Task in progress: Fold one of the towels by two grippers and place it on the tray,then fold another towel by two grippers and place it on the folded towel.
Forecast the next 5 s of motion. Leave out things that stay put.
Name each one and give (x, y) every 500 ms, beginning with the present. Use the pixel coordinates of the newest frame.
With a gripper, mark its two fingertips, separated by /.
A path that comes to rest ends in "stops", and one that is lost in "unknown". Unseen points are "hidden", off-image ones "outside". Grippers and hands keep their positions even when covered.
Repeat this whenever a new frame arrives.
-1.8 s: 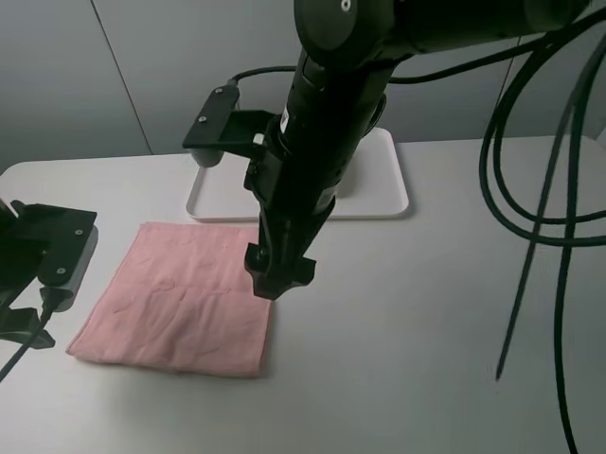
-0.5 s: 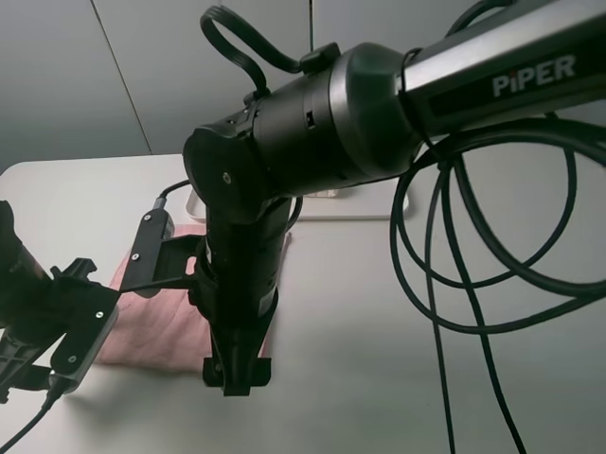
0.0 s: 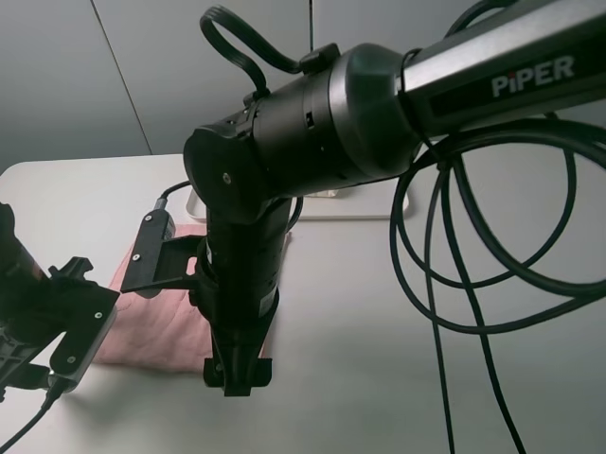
pink towel: (186, 298) (186, 298) (186, 298) (186, 298) (186, 298) (186, 299) (189, 301) (192, 304) (194, 304) (220, 280) (230, 267)
left gripper: (64, 380)/(81, 342) (66, 377)/(83, 340) (71, 379)/(87, 341) (74, 380)/(89, 342) (74, 380)/(89, 342) (74, 380)/(89, 343) (77, 375)/(89, 346) (85, 359)/(88, 350) (89, 341)/(92, 335) (116, 299)/(118, 294) (137, 269)/(139, 264)
right gripper: (238, 383)/(243, 344) (238, 383)/(244, 344) (243, 388)/(248, 349) (247, 395)/(252, 355) (247, 407)/(253, 364) (245, 405)/(250, 370) (245, 378)/(247, 368) (247, 367)/(248, 361) (251, 360)/(252, 354) (272, 323)/(274, 318) (285, 291)/(287, 286)

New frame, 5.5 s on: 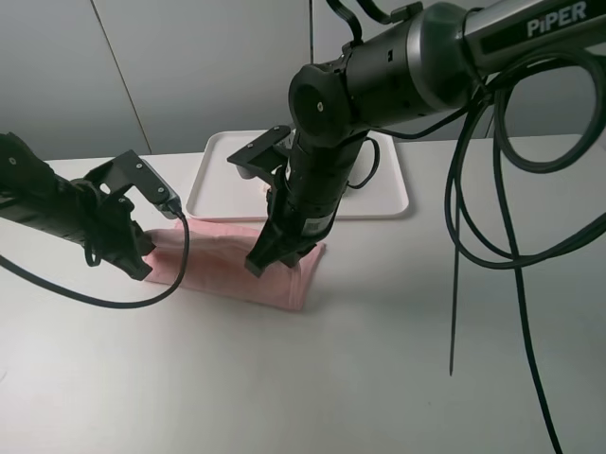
left gripper: (152, 248)/(154, 243) (159, 232)/(156, 217) (167, 219)/(157, 189) (133, 234)/(162, 236) (123, 248)/(161, 257) stops
right gripper: (291, 265)/(294, 260) (285, 263)/(311, 247) (276, 264)/(333, 232) (287, 274)/(345, 242) (288, 279)/(348, 248) (280, 278)/(342, 254) (269, 275)/(335, 260) (264, 277)/(329, 267) (263, 283)/(325, 274) (265, 287)/(319, 279) (273, 284)/(304, 278)

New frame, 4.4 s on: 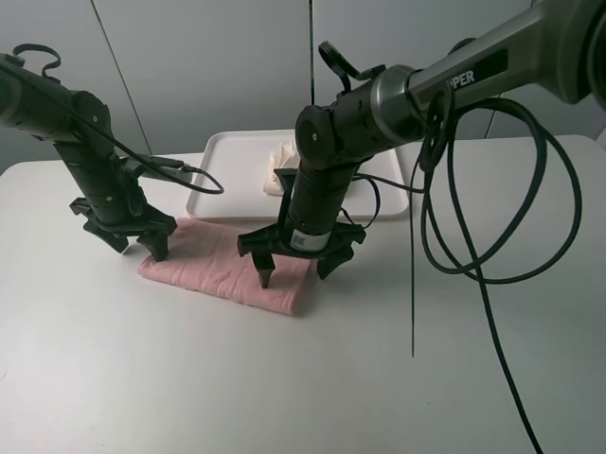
pink towel: (229, 265) (227, 265) (226, 265) (219, 258) (210, 256) (205, 255) (202, 253) (199, 256) (197, 256) (193, 255) (191, 256)
left gripper: (123, 252)/(161, 260) (123, 252)/(161, 260) (123, 252)/(161, 260) (128, 254)/(161, 260) (126, 253)/(161, 260) (123, 253)/(161, 260) (122, 257)/(161, 260) (121, 258)/(161, 260) (119, 259)/(158, 260) (111, 260)/(151, 259) (110, 260)/(149, 259)
right gripper: (264, 288)/(321, 279) (272, 284)/(306, 278) (279, 281)/(291, 277) (236, 253)/(243, 250) (211, 255)/(218, 252) (201, 245)/(208, 242) (186, 235)/(193, 234) (174, 237)/(180, 235) (170, 236)/(177, 235) (171, 237)/(178, 236) (163, 244)/(169, 243)

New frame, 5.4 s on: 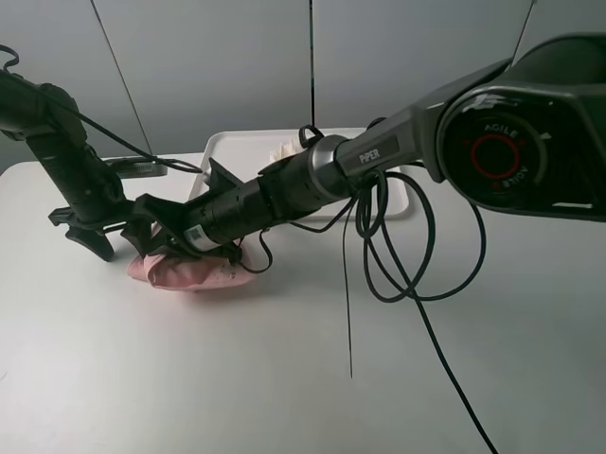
pink towel: (188, 259) (188, 259) (188, 259) (180, 251) (179, 249) (179, 249) (178, 249) (177, 249) stops
left gripper: (110, 260)/(149, 258) (103, 227)/(142, 224) (96, 194)/(136, 191) (94, 180)/(134, 175) (80, 180)/(119, 171) stops
right gripper: (148, 253)/(154, 253) (148, 254)/(155, 253) (148, 254)/(155, 253) (108, 229)/(138, 243) (102, 221)/(141, 230) (136, 254)/(173, 245) (170, 287)/(205, 260) (179, 298)/(217, 264) (147, 271)/(192, 248) (130, 259)/(179, 242) (142, 274)/(189, 254)

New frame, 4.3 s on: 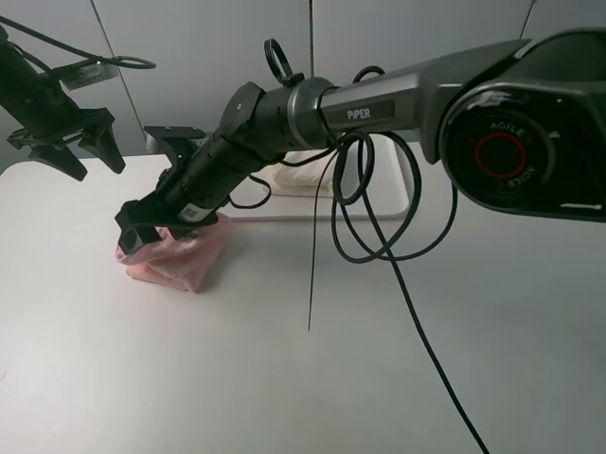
pink towel: (174, 251) (173, 250) (173, 250) (172, 249) (172, 247) (171, 243) (170, 242) (165, 243) (161, 244) (206, 189) (250, 135)
right gripper: (126, 253)/(176, 238) (138, 268)/(185, 250) (150, 283)/(195, 261) (150, 277)/(194, 254) (141, 258)/(187, 237) (157, 245)/(205, 234) (185, 225)/(229, 228) (187, 232)/(213, 232) (188, 239)/(198, 236) (229, 182)/(238, 179) (270, 125)/(279, 122)

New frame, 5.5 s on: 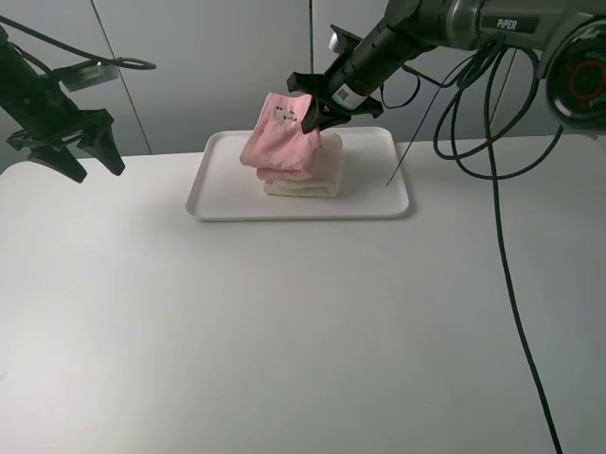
left gripper: (81, 182)/(120, 175) (81, 182)/(120, 176) (77, 185)/(117, 179) (59, 204)/(48, 204) outside outside outside outside outside outside outside
right gripper: (304, 132)/(312, 130) (309, 138)/(343, 135) (343, 81)/(403, 71) (416, 108)/(493, 90) (535, 205)/(575, 190) outside outside outside outside outside outside

